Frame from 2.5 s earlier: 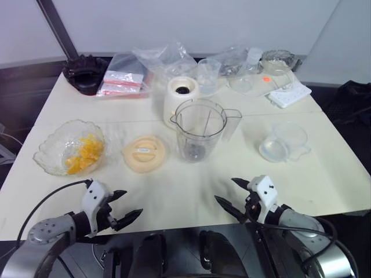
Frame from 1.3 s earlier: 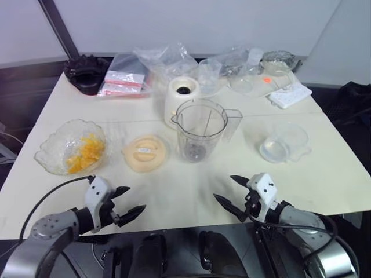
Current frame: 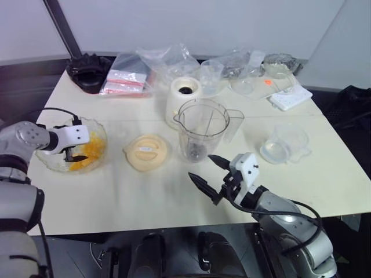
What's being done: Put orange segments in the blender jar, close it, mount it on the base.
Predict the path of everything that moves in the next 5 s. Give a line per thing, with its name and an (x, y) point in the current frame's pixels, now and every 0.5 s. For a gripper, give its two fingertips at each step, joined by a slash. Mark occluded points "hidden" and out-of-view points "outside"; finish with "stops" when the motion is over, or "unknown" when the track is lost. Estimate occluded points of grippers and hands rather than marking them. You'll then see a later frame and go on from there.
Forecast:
orange segment: (90, 150) (92, 149) (93, 148) (92, 149) (93, 149) (88, 139) (71, 136) (96, 104) (172, 55) (200, 115) (200, 146)
left gripper: (81, 138)/(88, 157) (85, 136)/(92, 155) (91, 135)/(98, 154) (90, 138)/(97, 155) (94, 144)/(99, 151) (91, 140)/(94, 142) (77, 136)/(79, 138) (102, 102)/(104, 105) (177, 53)/(180, 58) (205, 107)/(208, 114) (207, 100)/(215, 118)
right gripper: (188, 172)/(208, 155) (194, 172)/(211, 153) (195, 177)/(213, 159) (196, 178)/(214, 159) (197, 177)/(216, 159) (197, 177)/(214, 158) (205, 171)/(224, 155) (216, 166)/(237, 153) (229, 164)/(254, 152) (242, 151)/(270, 139) (238, 149)/(265, 139)

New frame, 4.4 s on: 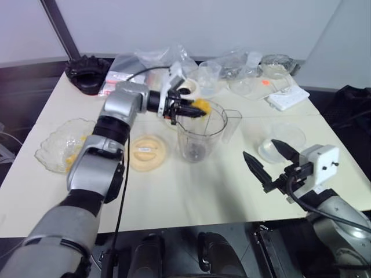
orange segment: (201, 108) (200, 140) (199, 146) (197, 146) (196, 146) (195, 146) (194, 146) stops
clear plastic measuring cup: (282, 143) (286, 145) (286, 145) (284, 144) (284, 143) (285, 145) (286, 146) (291, 126) (279, 79) (258, 69) (244, 72)
left gripper: (204, 109)/(207, 114) (206, 101)/(214, 117) (203, 99)/(212, 117) (192, 114)/(202, 136) (184, 127)/(194, 151) (182, 133)/(191, 157) (180, 138)/(189, 163) (169, 126)/(178, 149) (159, 118)/(170, 139) stops
right gripper: (243, 151)/(271, 139) (239, 150)/(266, 139) (257, 151)/(285, 143) (283, 154)/(310, 149) (299, 155)/(323, 151) (300, 152)/(316, 149) (301, 150)/(308, 148) (308, 126)/(314, 124) (301, 67)/(306, 64) (278, 62)/(282, 58) (263, 67)/(267, 63)

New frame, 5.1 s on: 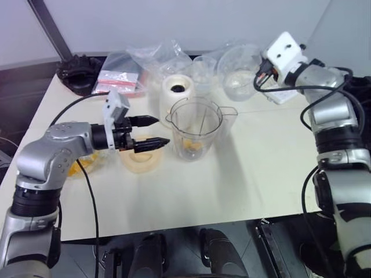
clear plastic measuring cup: (242, 73) (231, 73) (229, 74) (227, 76) (235, 65) (310, 71) (297, 124) (283, 137) (280, 137) (282, 139) (283, 141)
left gripper: (159, 120)/(170, 141) (160, 123)/(171, 143) (160, 123)/(171, 143) (160, 123)/(171, 143) (161, 122)/(172, 142) (165, 123)/(174, 147) (167, 128)/(176, 150) (164, 129)/(173, 151) (163, 129)/(173, 151) (157, 128)/(165, 149) (140, 129)/(146, 150)
right gripper: (260, 68)/(264, 64) (249, 69)/(253, 64) (247, 72)/(250, 67) (245, 75)/(248, 70) (254, 60)/(259, 56) (336, 74)/(342, 72) (316, 128)/(321, 127) (296, 142)/(305, 141) (289, 148)/(313, 146) (283, 160)/(310, 159) (258, 185)/(281, 175)

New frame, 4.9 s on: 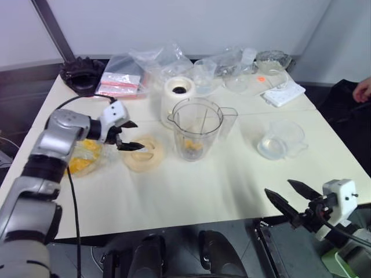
orange segment: (193, 145) (198, 145) (200, 146) (201, 146) (201, 147) (201, 147) (202, 147) (201, 147) (199, 147) stops
clear plastic measuring cup: (282, 140) (289, 143) (292, 144) (294, 146) (294, 147) (292, 147) (294, 146) (291, 146) (289, 145) stops
beige blender lid: (143, 153) (147, 152) (151, 142) (155, 132) (162, 69) (213, 90) (214, 111) (209, 117) (206, 120) (203, 120) (201, 120)
clear blender jar: (196, 129) (202, 130) (204, 130) (205, 131) (206, 131) (206, 130) (207, 131) (205, 131) (204, 132) (202, 132) (200, 132)
left gripper: (138, 126)/(145, 147) (148, 142)/(148, 162) (153, 134)/(153, 147) (157, 126)/(158, 133) (163, 58)/(165, 72) (218, 79)/(218, 92) (220, 102)/(219, 114) (213, 109)/(213, 119) (210, 112)/(210, 122) (207, 112)/(206, 123) (205, 112)/(205, 122)
right gripper: (264, 188)/(287, 180) (234, 172)/(255, 158) (238, 173)/(258, 155) (242, 175)/(261, 153) (243, 169)/(264, 147) (243, 152)/(266, 132) (235, 148)/(260, 131) (231, 146)/(256, 131) (226, 139)/(249, 128) (227, 130)/(240, 124) (226, 127)/(237, 123)

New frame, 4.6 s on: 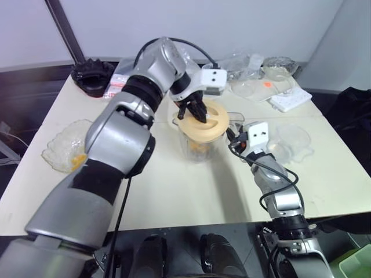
orange segment: (198, 147) (198, 147) (197, 148) (197, 148) (197, 148) (203, 141) (215, 130) (239, 48) (182, 56) (183, 67) (182, 78)
beige blender lid: (202, 120) (201, 120) (199, 119) (198, 118) (197, 118) (205, 110) (219, 95) (248, 1) (184, 1) (184, 10) (183, 25)
clear blender jar: (201, 132) (200, 132) (199, 133) (198, 133) (198, 132) (205, 125) (218, 114) (244, 32) (184, 37) (184, 49) (183, 60)
left gripper: (206, 112)/(206, 123) (204, 112)/(204, 122) (202, 111)/(203, 121) (201, 111)/(202, 120) (201, 110)/(203, 120) (186, 102)/(193, 117) (158, 91)/(171, 108) (161, 113)/(178, 129) (143, 113)/(162, 126) (125, 106)/(144, 119) (118, 94)/(139, 106)
right gripper: (227, 128)/(238, 123) (226, 127)/(236, 123) (225, 126)/(235, 123) (224, 125)/(233, 123) (223, 124)/(233, 122) (231, 117)/(241, 114) (246, 106)/(255, 103) (284, 7)/(292, 3) (217, 10)/(225, 7) (216, 24)/(223, 21) (213, 38)/(220, 35)

